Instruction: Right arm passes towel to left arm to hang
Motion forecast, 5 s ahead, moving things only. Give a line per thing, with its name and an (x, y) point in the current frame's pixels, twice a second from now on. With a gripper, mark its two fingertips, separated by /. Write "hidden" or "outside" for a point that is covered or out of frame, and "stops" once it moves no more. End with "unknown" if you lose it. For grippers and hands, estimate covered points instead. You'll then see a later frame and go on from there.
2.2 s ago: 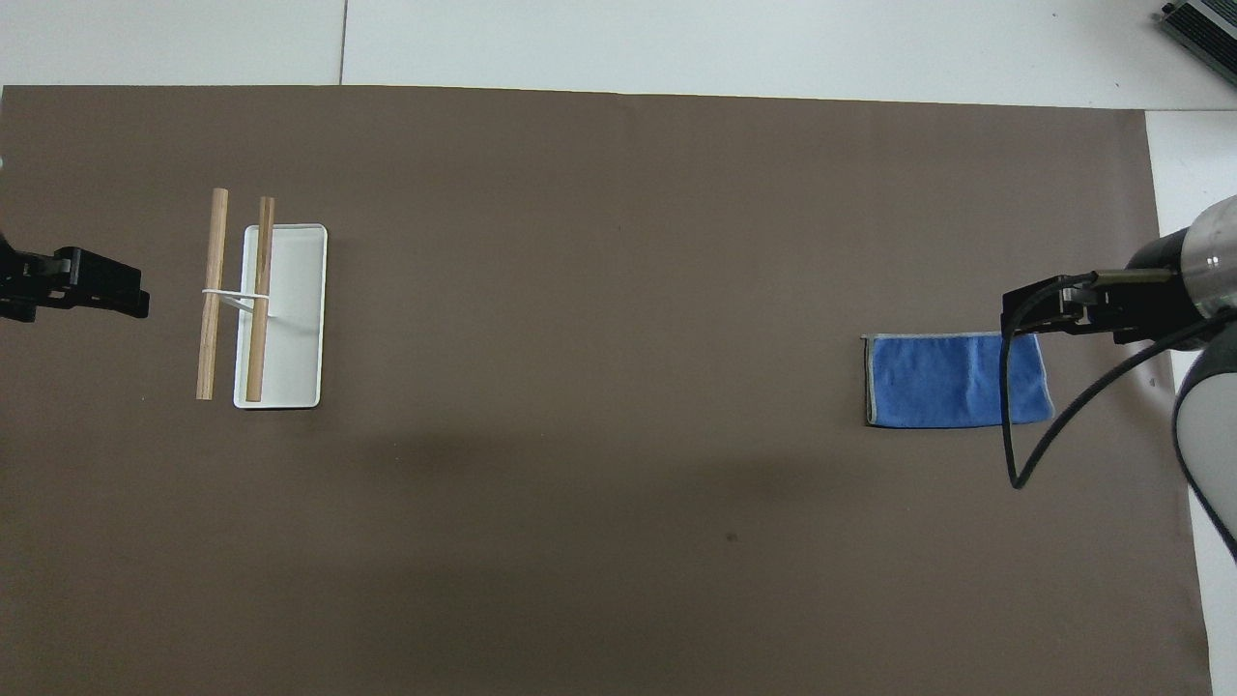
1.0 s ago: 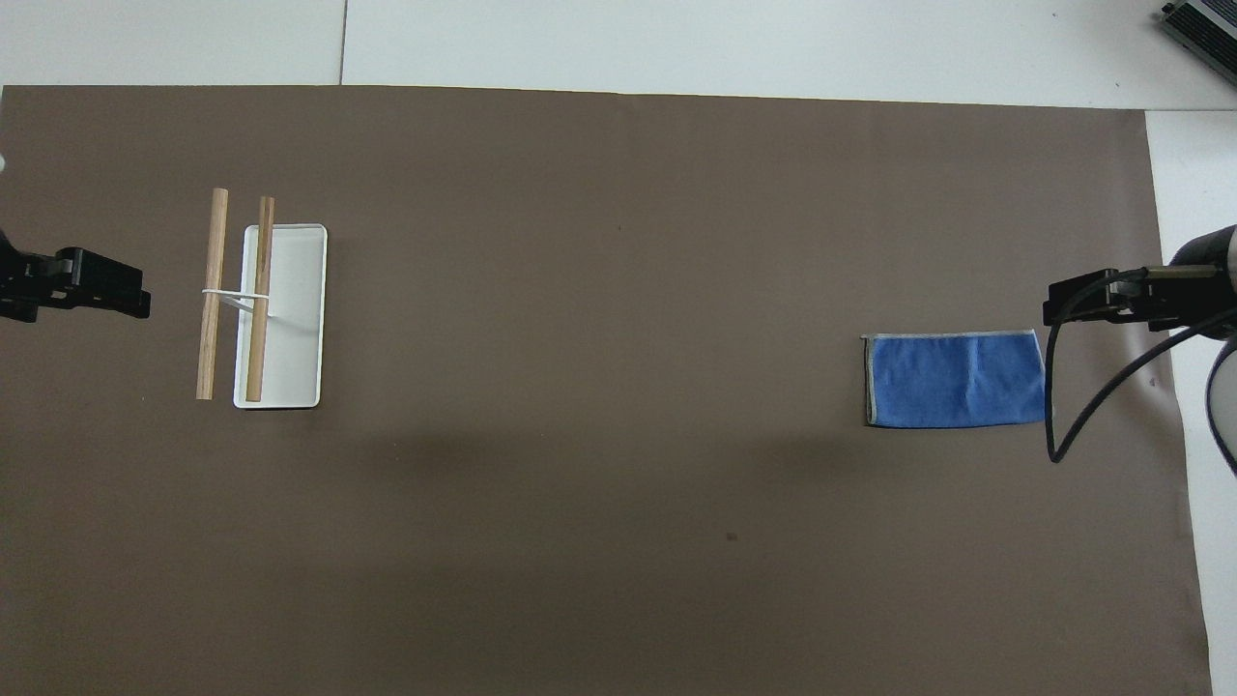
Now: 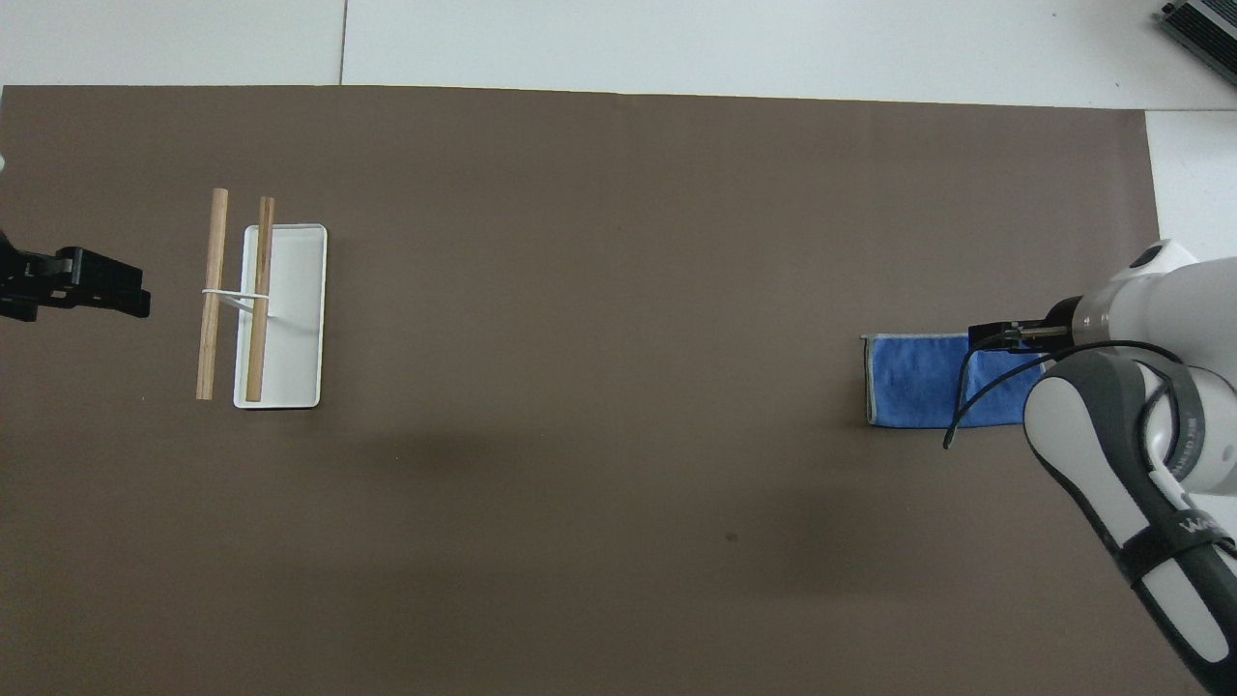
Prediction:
blue towel: (957, 379) (957, 379) (957, 379) (956, 378) (928, 373) (839, 367) (731, 370) (622, 375) (586, 375) (524, 370) (518, 369)
robot's left gripper: (139, 303)/(32, 308) (139, 303)/(32, 308) (139, 303)/(33, 307) (145, 295)/(39, 299) (147, 295)/(41, 299) (147, 296)/(42, 299) (148, 251)/(41, 254) (273, 246)/(176, 275) (320, 236)/(280, 315) (399, 274)/(393, 363) (446, 321)/(450, 410)
robot's right gripper: (1045, 346)/(973, 346) (1024, 348)/(957, 348) (999, 367)/(935, 368) (983, 369)/(936, 371) (955, 369)/(952, 369) (863, 355)/(860, 354) (733, 345)/(730, 343) (650, 356)/(647, 354) (584, 352)/(581, 349) (555, 351)/(552, 349) (554, 351)/(551, 349)

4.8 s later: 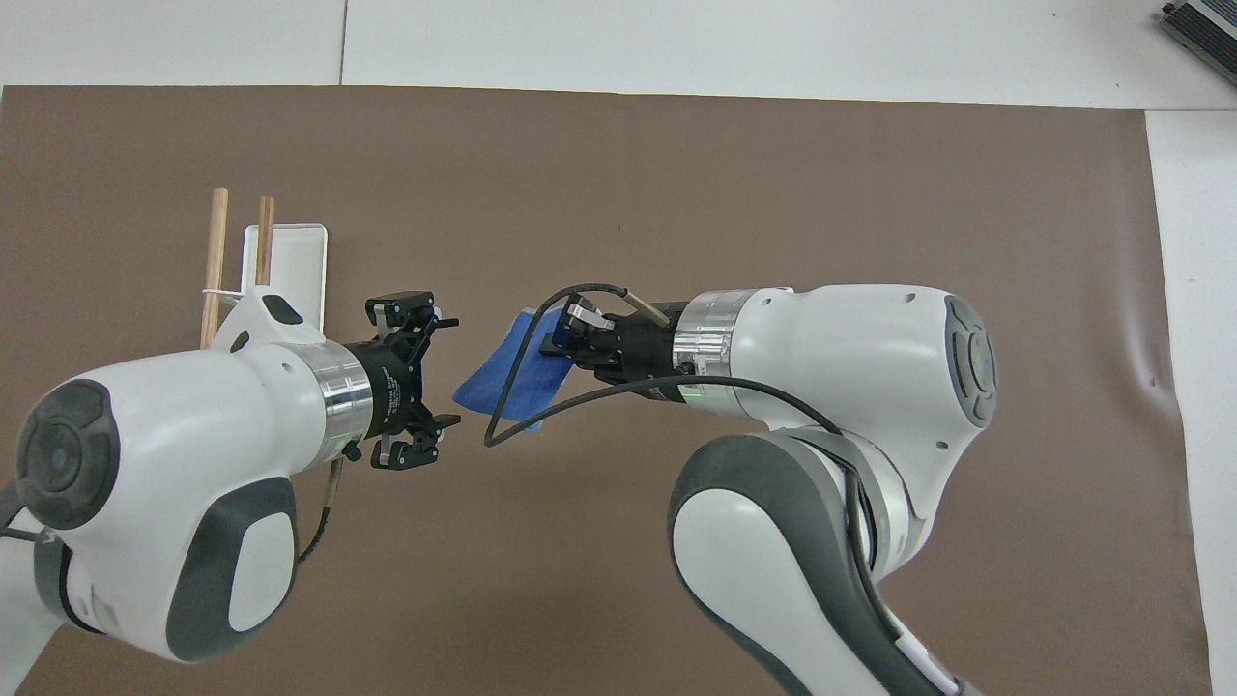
blue towel: (518, 369) (518, 369) (520, 369) (522, 369) (521, 369) (517, 367) (516, 364) (503, 379) (458, 367) (394, 317) (297, 294)
robot's left gripper: (448, 322)/(449, 410) (444, 308)/(455, 396) (454, 326)/(467, 412) (449, 317)/(468, 402) (459, 304)/(479, 380) (472, 322)/(481, 358) (473, 336)/(473, 339) (474, 339)/(473, 342) (467, 335)/(467, 338) (332, 258)/(332, 260) (169, 238)/(169, 241)
robot's right gripper: (554, 351)/(551, 349) (554, 351)/(551, 349) (555, 351)/(552, 348) (556, 350)/(553, 347) (557, 349)/(554, 347) (558, 349)/(555, 346) (558, 348)/(555, 346) (573, 357)/(546, 335) (676, 362)/(619, 314) (849, 376)/(773, 346) (988, 355)/(900, 340)

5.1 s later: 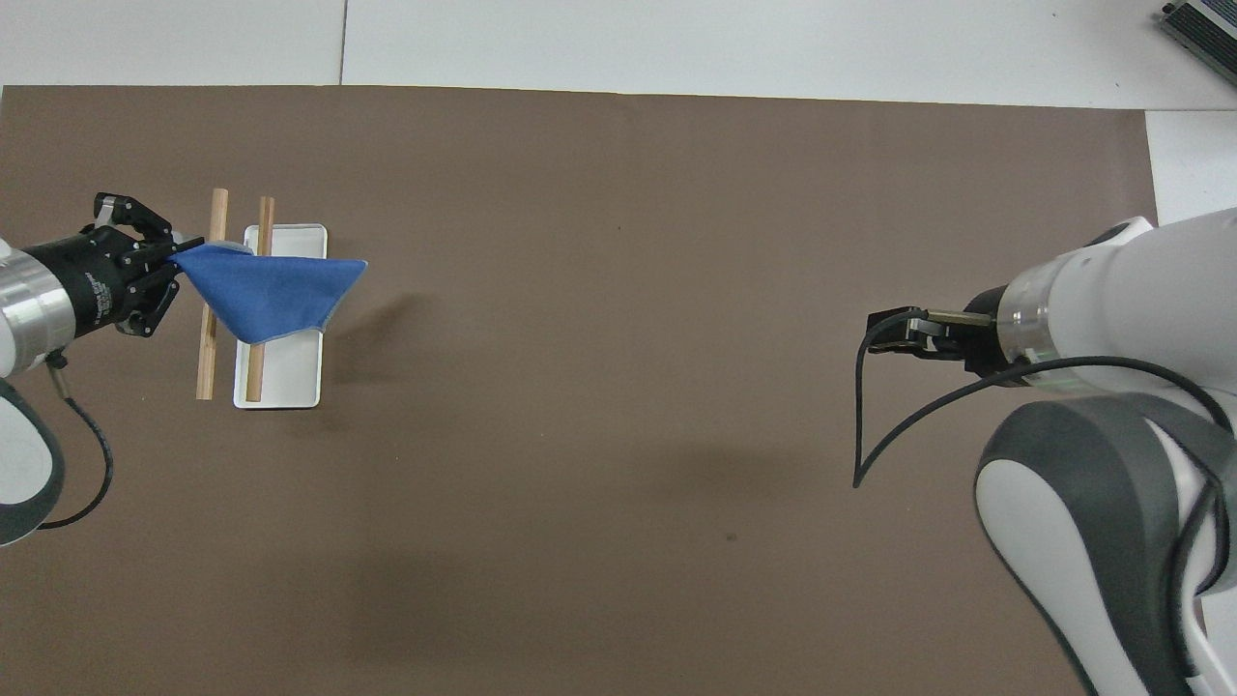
blue towel: (269, 290) (235, 281) (217, 266) (201, 260) (194, 256) (223, 263) (245, 269) stops
robot's left gripper: (138, 239)/(139, 242) (126, 245)/(126, 248) (82, 229)/(81, 232) (52, 214)/(52, 217) (90, 214)/(90, 217) (94, 201)/(91, 227) (89, 187)/(85, 235) (129, 171)/(112, 220) (145, 184)/(103, 227) (107, 265)/(41, 281) (100, 294)/outside
robot's right gripper: (1012, 348)/(923, 335) (1076, 328)/(977, 320) (1132, 328)/(1027, 318) (1121, 325)/(1019, 315) (1127, 319)/(1025, 304) (1105, 321)/(1004, 304) stops

